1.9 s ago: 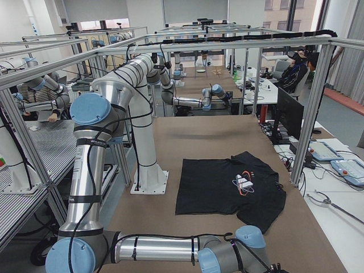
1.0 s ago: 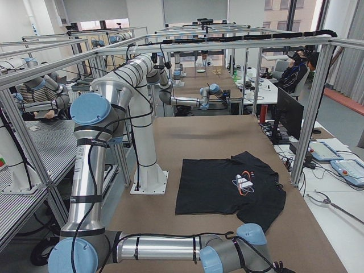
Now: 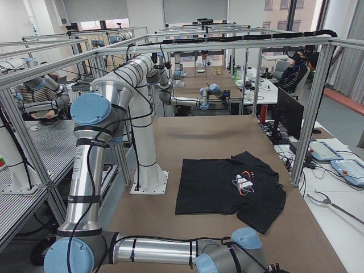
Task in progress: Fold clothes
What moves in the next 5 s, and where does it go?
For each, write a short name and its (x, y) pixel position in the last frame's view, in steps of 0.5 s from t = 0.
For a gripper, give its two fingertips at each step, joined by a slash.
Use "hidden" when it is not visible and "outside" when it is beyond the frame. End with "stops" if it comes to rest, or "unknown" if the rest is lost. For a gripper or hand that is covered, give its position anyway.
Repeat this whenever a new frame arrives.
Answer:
left gripper: (230, 111)/(229, 111) (231, 111)/(229, 111) (234, 114)/(233, 114) (240, 118)/(239, 119) (246, 123)/(245, 124) (250, 129)/(249, 130) (254, 136)/(252, 137) (257, 143)/(255, 144) stops
right gripper: outside outside outside outside (291, 257)/(294, 255) (283, 250)/(287, 248) (273, 241)/(276, 239) (264, 233)/(267, 230) (264, 233)/(266, 232) (264, 234)/(265, 233) (261, 218)/(262, 217)

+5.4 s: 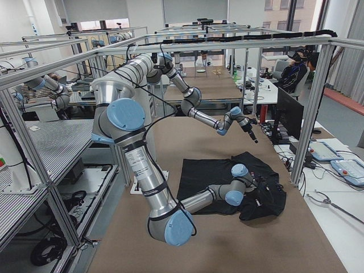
left gripper: (258, 142)/(256, 143) (258, 142)/(256, 143) (258, 142)/(256, 144) (258, 143)/(256, 144) (257, 143)/(256, 145) (253, 147)/(251, 148) (249, 150)/(247, 151) (247, 152)/(245, 153) (247, 151)/(246, 151) (249, 149)/(247, 149) (251, 151)/(250, 151)
right gripper: (259, 206)/(260, 205) (259, 191)/(261, 190) (260, 187)/(262, 186) (261, 186)/(263, 184) (261, 185)/(263, 183) (260, 186)/(263, 184) (259, 187)/(262, 186) (260, 190)/(263, 189) (261, 194)/(264, 192) (262, 196)/(265, 194) (262, 198)/(265, 197)

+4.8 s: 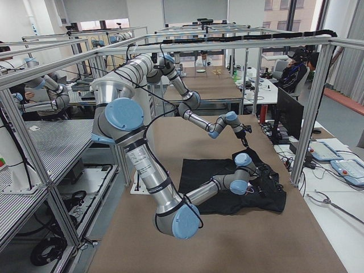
left gripper: (249, 148)/(248, 148) (253, 154)/(252, 155) (258, 161)/(256, 161) (256, 159)/(255, 161) (247, 157)/(245, 158) (236, 154)/(234, 155) (227, 149)/(225, 150) (222, 146)/(220, 147) (217, 143)/(215, 143) (215, 140)/(213, 141) (215, 141)/(213, 142)
right gripper: (262, 197)/(265, 196) (263, 199)/(266, 198) (263, 202)/(266, 200) (261, 201)/(264, 199) (247, 200)/(250, 199) (230, 199)/(234, 199) (221, 207)/(225, 206) (215, 209)/(219, 209) (209, 208)/(212, 207) (205, 207)/(208, 206) (203, 208)/(206, 207)

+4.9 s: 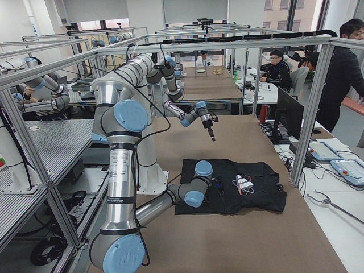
left gripper: (215, 140)/(213, 142) (215, 142)/(213, 142) (213, 144)/(211, 145) (211, 146)/(209, 147) (211, 147)/(209, 147) (212, 147)/(209, 148) (211, 148)/(210, 149) (205, 151)/(203, 152) (199, 154)/(197, 155) (194, 156)/(192, 157) (191, 157)/(189, 159)
right gripper: (205, 207)/(208, 206) (198, 211)/(201, 209) (191, 214)/(193, 212) (183, 217)/(186, 215) (177, 217)/(179, 215) (176, 218)/(179, 216) (177, 215)/(179, 213) (179, 212)/(181, 211) (181, 209)/(182, 208) stops

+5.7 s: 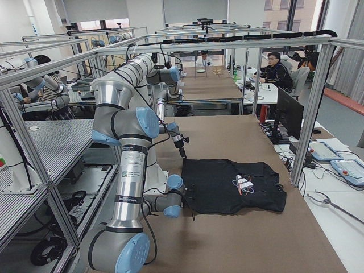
black printed T-shirt: (230, 187) (230, 187) (231, 186) (232, 184) (233, 183) (225, 184) (216, 185) (215, 186) (220, 187) (225, 188) (229, 188)
left gripper: (187, 159)/(184, 160) (187, 160)/(185, 160) (187, 157)/(186, 157) (188, 153)/(187, 154) (189, 150)/(188, 150) (187, 146)/(186, 147) (185, 143)/(184, 143) (192, 143)/(190, 143) (204, 144)/(203, 144) (217, 146)/(216, 146) (226, 146)/(225, 147)
right gripper: (182, 208)/(183, 206) (182, 208)/(183, 206) (182, 201)/(183, 200) (183, 192)/(184, 191) (183, 184)/(184, 183) (181, 179)/(182, 178) (178, 174)/(180, 174) (188, 176)/(190, 175) (208, 181)/(209, 181) (227, 187)/(229, 186) (240, 197)/(241, 196)

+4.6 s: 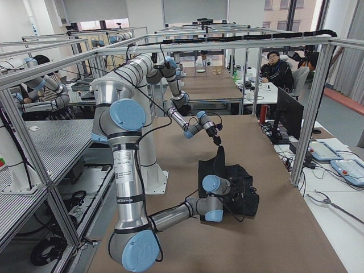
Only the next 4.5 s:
black printed T-shirt: (227, 188) (230, 188) (232, 188) (233, 189) (234, 191) stops
left gripper: (221, 146)/(220, 147) (228, 146)/(227, 147) (235, 147)/(233, 147) (237, 147)/(235, 148) (238, 148)/(236, 149) stops
right gripper: (233, 189)/(234, 188) (243, 201)/(244, 200) (253, 213)/(254, 212) (254, 214)/(256, 212) (254, 214)/(256, 211) (254, 214)/(256, 210) (241, 218)/(244, 215) (227, 223)/(231, 220) (220, 225)/(223, 222) (213, 227)/(216, 225)

